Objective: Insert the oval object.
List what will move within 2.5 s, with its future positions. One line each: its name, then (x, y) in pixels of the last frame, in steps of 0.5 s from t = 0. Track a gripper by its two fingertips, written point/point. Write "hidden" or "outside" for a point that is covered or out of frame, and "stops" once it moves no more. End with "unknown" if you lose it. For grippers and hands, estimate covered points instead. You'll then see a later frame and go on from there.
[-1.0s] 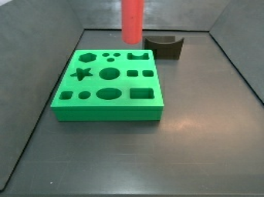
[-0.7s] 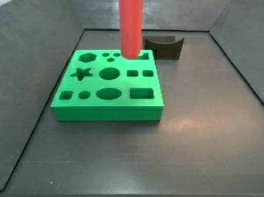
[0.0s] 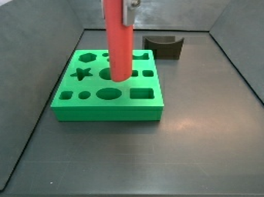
red oval peg: (120, 39) (118, 42) (113, 51) (106, 59) (110, 65) (113, 74)
gripper: (127, 22)/(110, 17) (121, 31)/(111, 24) (112, 43)/(109, 34) (100, 51)/(103, 42) (107, 62)/(111, 52) (108, 73)/(113, 62)

